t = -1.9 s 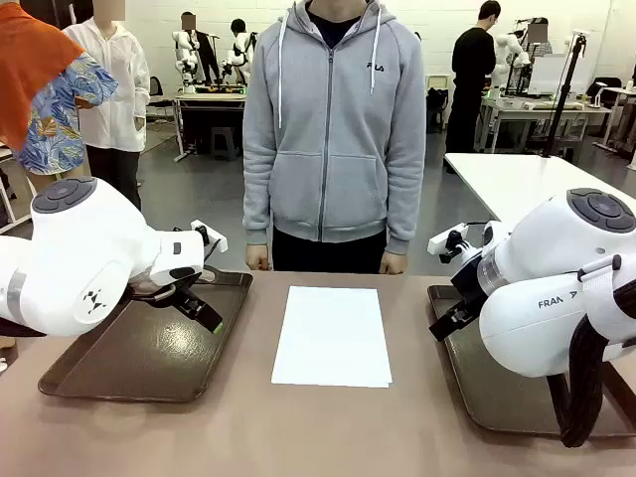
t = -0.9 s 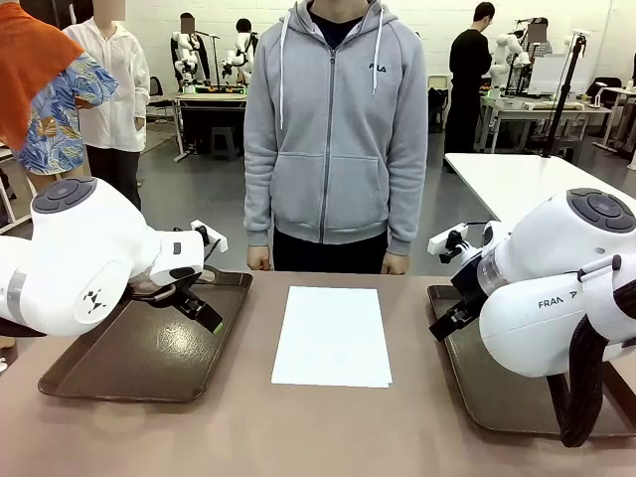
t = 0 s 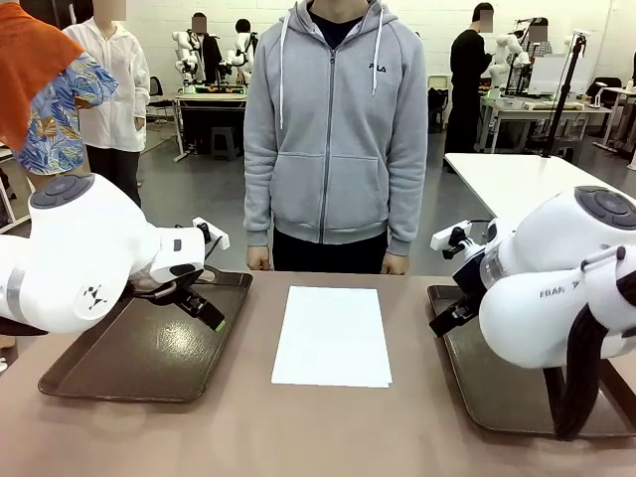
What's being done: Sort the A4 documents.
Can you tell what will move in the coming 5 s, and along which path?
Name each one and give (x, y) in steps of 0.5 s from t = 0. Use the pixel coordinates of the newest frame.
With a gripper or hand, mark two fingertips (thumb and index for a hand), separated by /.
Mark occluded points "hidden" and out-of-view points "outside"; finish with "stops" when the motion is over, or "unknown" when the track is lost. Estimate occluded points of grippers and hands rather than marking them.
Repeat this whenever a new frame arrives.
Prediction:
hand on the left: (267, 268)/(260, 269) (267, 268)/(260, 269) (267, 268)/(260, 269) (267, 268)/(260, 269) (266, 268)/(259, 269) (266, 268)/(259, 269) (266, 268)/(259, 269) (273, 265)/(266, 269) (284, 260)/(276, 268) (302, 278)/(278, 293) (303, 288)/(277, 294)
hand on the right: (384, 271)/(391, 273) (384, 271)/(391, 273) (383, 271)/(390, 273) (382, 271)/(389, 273) (381, 271)/(388, 273) (381, 271)/(388, 273) (382, 271)/(389, 273) (381, 267)/(387, 270) (379, 261)/(385, 265) (375, 275)/(383, 290) (369, 285)/(384, 302)
robot's left gripper: (219, 327)/(188, 305) (200, 296)/(173, 275) (157, 260)/(137, 245) (138, 248)/(121, 232) (121, 259)/(111, 236) (105, 258)/(97, 237) stops
robot's right gripper: (468, 312)/(433, 332) (496, 259)/(462, 276) (543, 238)/(516, 257) (580, 225)/(554, 241) (583, 233)/(558, 248) (577, 243)/(557, 260) (572, 249)/(557, 266) (578, 248)/(562, 266) stops

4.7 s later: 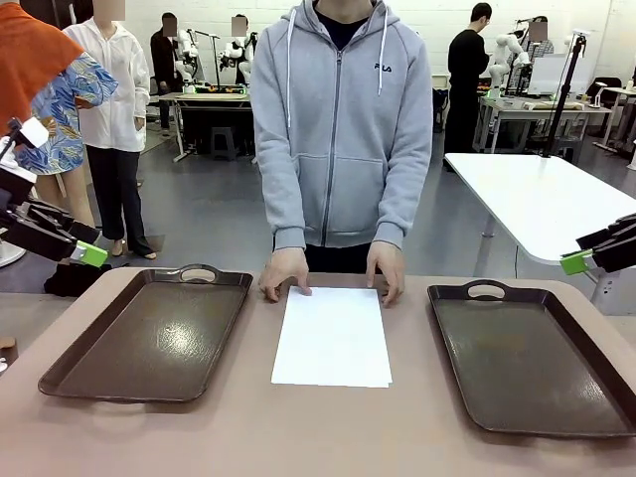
white A4 sheet: (332, 336) (328, 332) (324, 328) (326, 285) (344, 218) (345, 216) (343, 213) (339, 194) (336, 200) (339, 203) (335, 211)
hand on the left: (309, 293)/(277, 300) (299, 284)/(277, 291) (290, 275)/(277, 281) (288, 243)/(279, 249) (301, 203)/(293, 210) (305, 199)/(294, 205) (301, 201)/(292, 209) (290, 194)/(297, 202) (290, 198)/(284, 204) (297, 197)/(288, 204) (295, 202)/(284, 207)
hand on the right: (370, 285)/(386, 303) (369, 284)/(384, 302) (369, 284)/(382, 301) (374, 261)/(373, 283) (381, 209)/(390, 216) (390, 207)/(401, 211) (390, 204)/(399, 208) (424, 188)/(436, 198) (498, 255)/(527, 272) (522, 269)/(555, 290) (519, 269)/(553, 289)

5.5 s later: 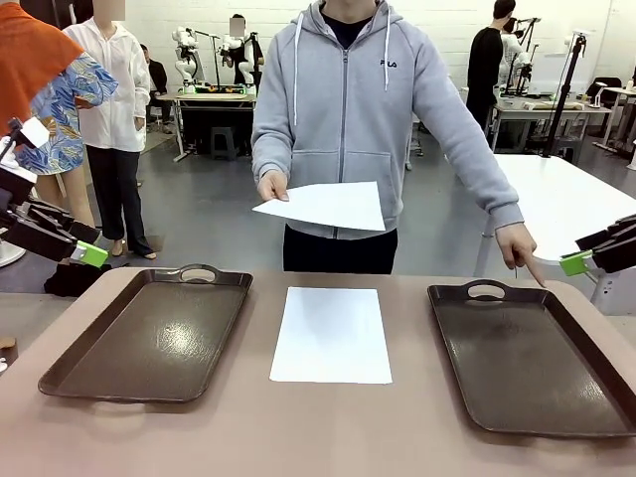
robot's right gripper: (579, 248)/(563, 266) (554, 253)/(547, 261) (491, 245)/(480, 235) (447, 229)/(436, 204) (408, 231)/(399, 197) (388, 235)/(379, 197) (375, 231)/(367, 192) (368, 226)/(363, 184) (364, 231)/(362, 192) (356, 219)/(355, 199) (355, 209)/(355, 207)

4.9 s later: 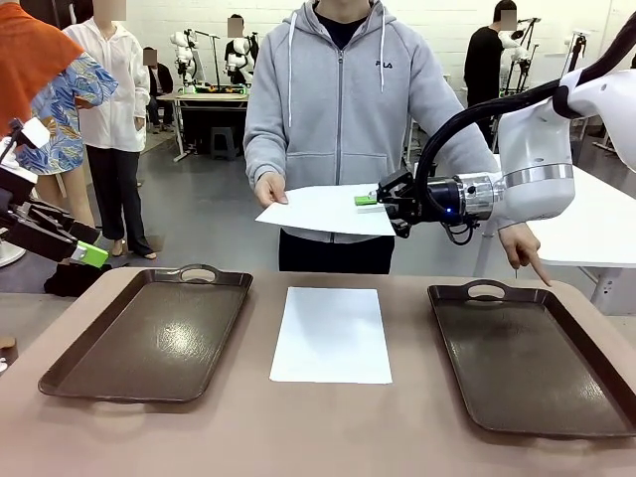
white A4 sheet: (330, 210) (329, 208) (328, 208) (327, 213) (344, 227) (356, 219) (422, 230) (472, 242) (487, 271) (503, 300) (517, 302)
hand on the left: (285, 203)/(273, 209) (285, 201)/(273, 208) (285, 199)/(273, 206) (284, 197)/(271, 205) (279, 237)/(269, 241) (277, 260)/(270, 263) (281, 266)/(274, 269) stops
robot's right gripper: (354, 210)/(354, 206) (355, 209)/(355, 208) (355, 212)/(355, 212) (355, 212)/(355, 212) (355, 212)/(355, 212) (361, 204)/(361, 204) (439, 206)/(439, 206) (493, 211)/(493, 211) (499, 251)/(499, 250) (508, 277)/(508, 276) (523, 274)/(523, 274)

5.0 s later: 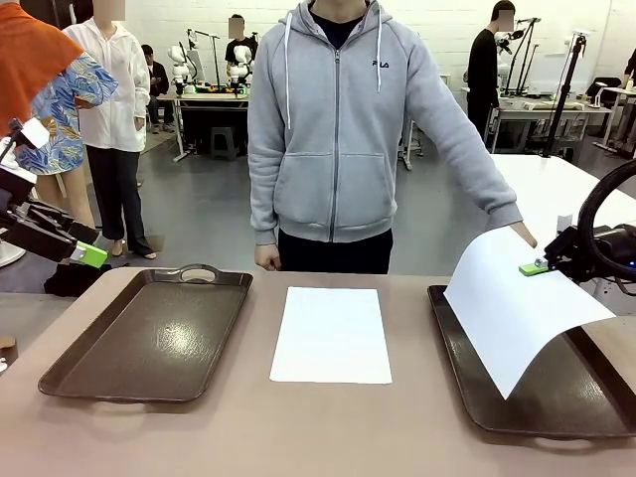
white A4 sheet: (517, 302) (507, 316) (511, 332) (518, 341) (519, 345) (521, 347) (523, 350) (524, 353) (525, 356) stops
hand on the right: (513, 262)/(546, 280) (512, 261)/(545, 279) (512, 261)/(545, 279) (514, 263)/(547, 281) (516, 263)/(550, 280) (518, 263)/(552, 279) (520, 263)/(554, 280) (505, 248)/(531, 261) (439, 246)/(450, 249) (396, 260)/(402, 266) (387, 263)/(392, 270)
robot's right gripper: (523, 274)/(523, 274) (517, 290)/(517, 289) (524, 310)/(524, 310) (533, 325)/(533, 325) (534, 327)/(534, 326) (537, 329)/(537, 329) (540, 338)/(538, 336) (552, 345)/(534, 334) (570, 340)/(536, 324) (578, 336)/(542, 320) (578, 337)/(542, 320)

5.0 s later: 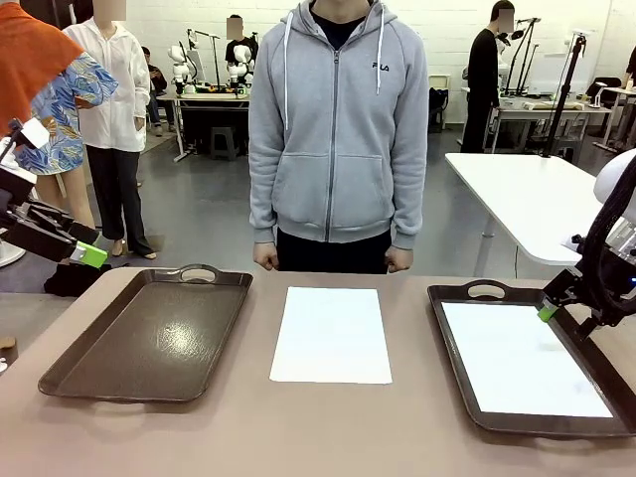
robot's right gripper: (578, 337)/(542, 320) (578, 337)/(542, 320) (578, 337)/(542, 320) (578, 337)/(542, 320) (578, 337)/(542, 320) (578, 337)/(542, 320) (582, 329)/(545, 314) (592, 262)/(555, 251) (543, 192)/(522, 186) (515, 184)/(511, 188) (526, 183)/(530, 194)

